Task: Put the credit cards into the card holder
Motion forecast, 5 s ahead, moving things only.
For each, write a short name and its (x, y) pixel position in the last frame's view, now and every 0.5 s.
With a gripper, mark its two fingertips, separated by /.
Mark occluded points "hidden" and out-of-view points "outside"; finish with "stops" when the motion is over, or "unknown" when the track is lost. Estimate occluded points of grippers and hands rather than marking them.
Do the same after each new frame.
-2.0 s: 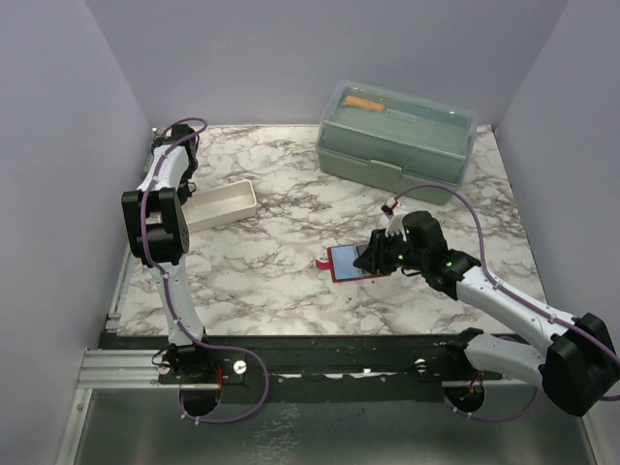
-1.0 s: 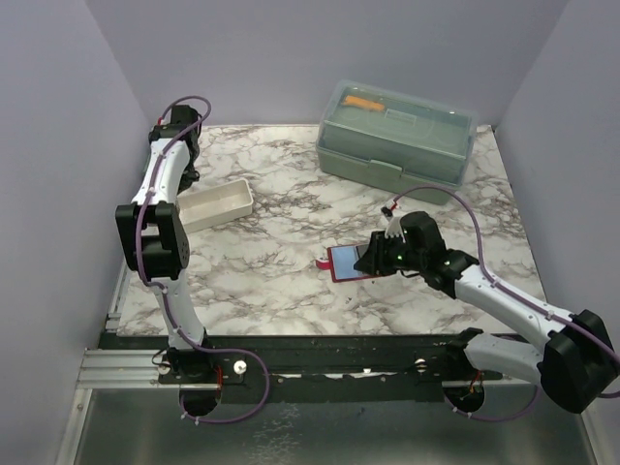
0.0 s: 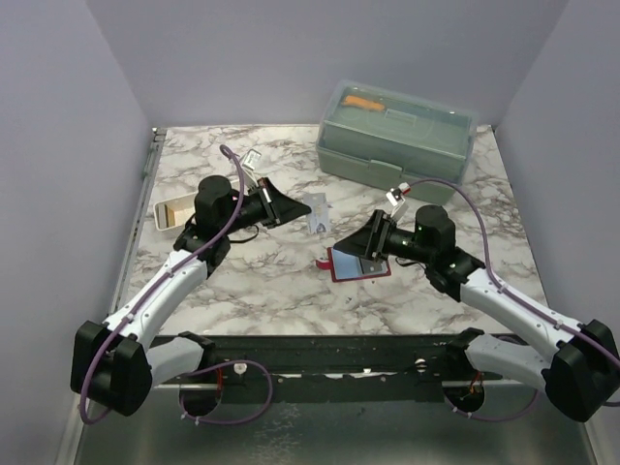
silver credit card: (317, 213) (335, 218) (341, 226) (355, 241) (374, 258) (373, 262) (370, 263) (366, 259) (366, 256) (364, 259) (360, 260)
robot's left gripper: (309, 207)/(309, 207) (327, 213)/(327, 213) (333, 221)/(333, 221) (337, 234)/(340, 232) (333, 262)/(345, 256) (323, 265)/(340, 261) (325, 266)/(333, 265) (325, 266)/(328, 266) stops
robot's right gripper: (335, 245)/(342, 248) (342, 241)/(345, 244) (347, 235)/(348, 237) (357, 236)/(357, 236) (376, 261)/(376, 261) (376, 263)/(376, 263) (372, 264)/(372, 264) (368, 259)/(368, 259) (365, 255)/(365, 255) (364, 259)/(365, 260) (364, 257)/(372, 260)

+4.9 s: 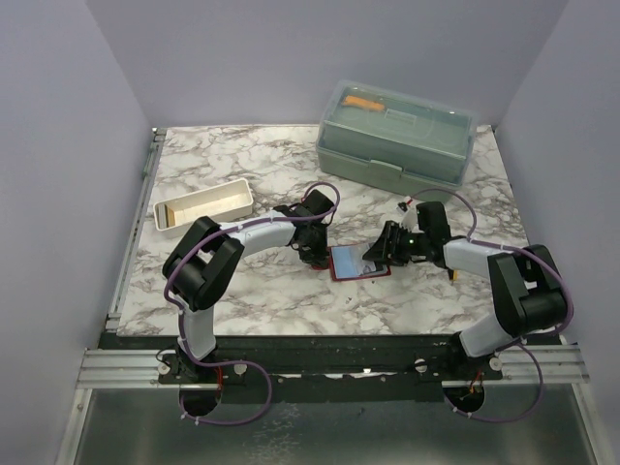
red card holder: (358, 262) (358, 264) (357, 259) (355, 262) (353, 264) (350, 262) (341, 260) (334, 261) (331, 262) stops
silver credit card: (362, 260) (352, 262) (345, 260) (343, 263) (341, 264) (338, 264) (336, 264) (333, 267) hidden hidden hidden
robot's left gripper: (326, 266)/(326, 266) (326, 266)/(326, 266) (326, 266)/(326, 266) (325, 266)/(325, 266) (318, 270)/(321, 271) (318, 271)/(320, 271) (318, 271)/(320, 271) (313, 270)/(323, 270) (287, 270)/(303, 267) (299, 268)/(304, 265) (299, 266)/(305, 264)
robot's right gripper: (365, 257)/(373, 260) (351, 266)/(358, 268) (349, 262)/(359, 264) (348, 256)/(362, 259) (374, 261)/(392, 269) (365, 255)/(379, 261) (353, 254)/(362, 258) (335, 255)/(346, 259) (331, 264)/(337, 267) (329, 271)/(332, 272) (330, 274)/(333, 275)

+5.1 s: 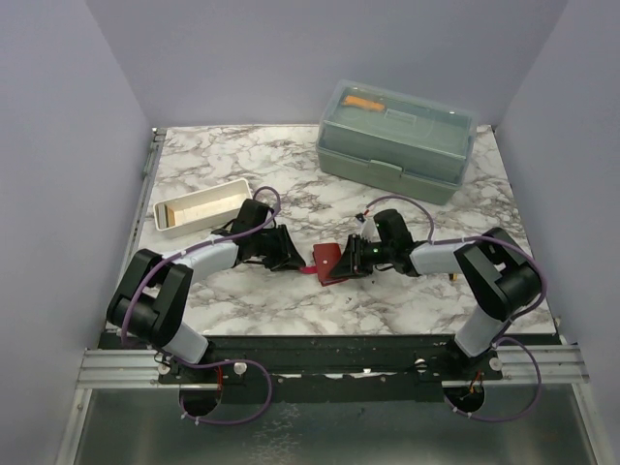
robot's left gripper: (299, 267)/(305, 263) (295, 266)/(305, 261) (299, 265)/(302, 263) (303, 265)/(303, 265) (309, 259)/(309, 259) (323, 257)/(323, 257) (321, 251)/(321, 251) (323, 250)/(323, 250) (327, 251)/(327, 251) stops
robot's right gripper: (329, 274)/(332, 275) (328, 274)/(331, 275) (328, 274)/(330, 275) (326, 275)/(329, 276) (326, 270)/(329, 271) (329, 268)/(329, 268) (336, 260)/(336, 260) (335, 249)/(337, 249) stops

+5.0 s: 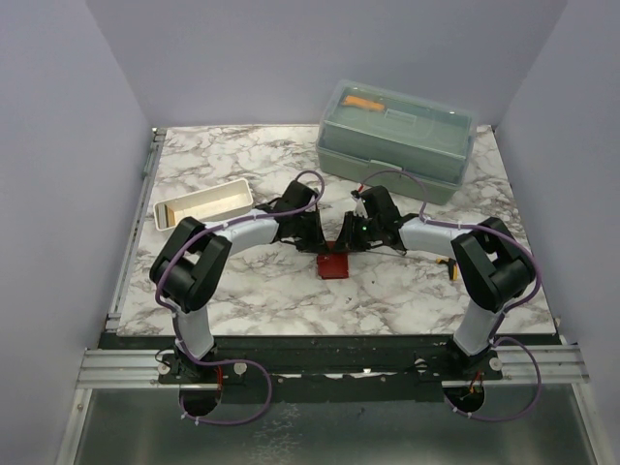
red card holder: (333, 260) (333, 260) (332, 262) (332, 262) (331, 262) (320, 265) stops
robot's left gripper: (329, 252)/(329, 252) (329, 252)/(329, 252) (325, 249)/(328, 248) (304, 246)/(325, 237) (312, 286)/(325, 280) (306, 273)/(311, 269) (288, 254)/(303, 247) (316, 266)/(320, 263) stops
robot's right gripper: (332, 251)/(334, 251) (332, 251)/(334, 251) (332, 255)/(341, 258) (333, 253)/(346, 256) (334, 241)/(349, 242) (327, 272)/(337, 275) (317, 256)/(334, 257) (327, 256)/(335, 256) (332, 258)/(336, 257) stops

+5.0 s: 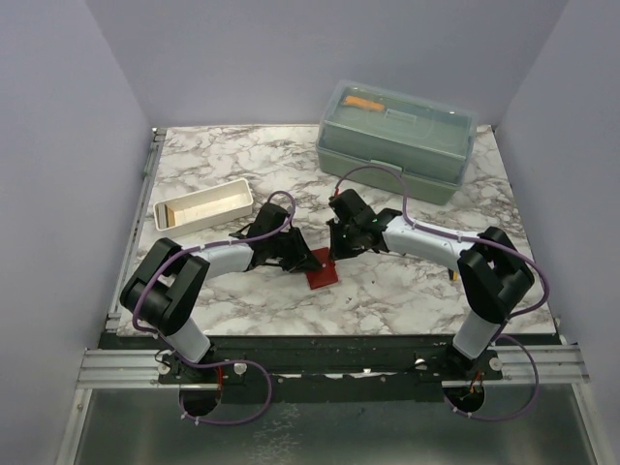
robot's right gripper: (330, 259)/(330, 259) (326, 265)/(326, 265) (322, 266)/(323, 266) (323, 265)/(324, 265) (325, 264)/(327, 264) (326, 264)/(326, 264) (325, 265)/(325, 265) (323, 265)/(323, 265) (322, 266)/(322, 266) (320, 266)/(322, 266) (317, 264)/(321, 265)

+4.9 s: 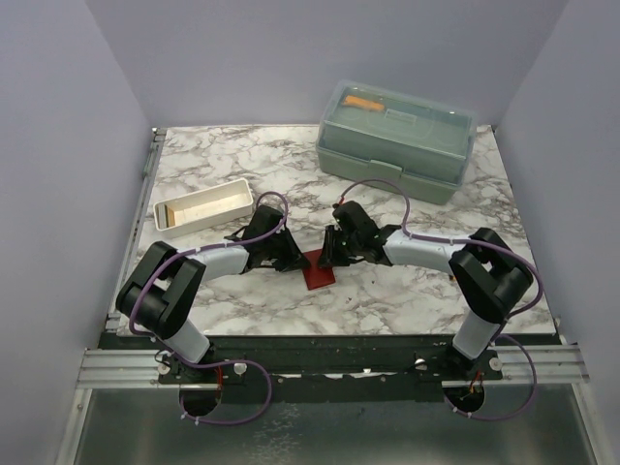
robot's right gripper: (317, 265)/(321, 265) (320, 265)/(321, 265) (319, 267)/(322, 268) (320, 266)/(324, 267) (318, 261)/(323, 261) (319, 261)/(325, 262) (315, 260)/(323, 260) (321, 258)/(324, 257) (331, 260)/(331, 260) (327, 262)/(329, 261) (323, 261)/(328, 260)

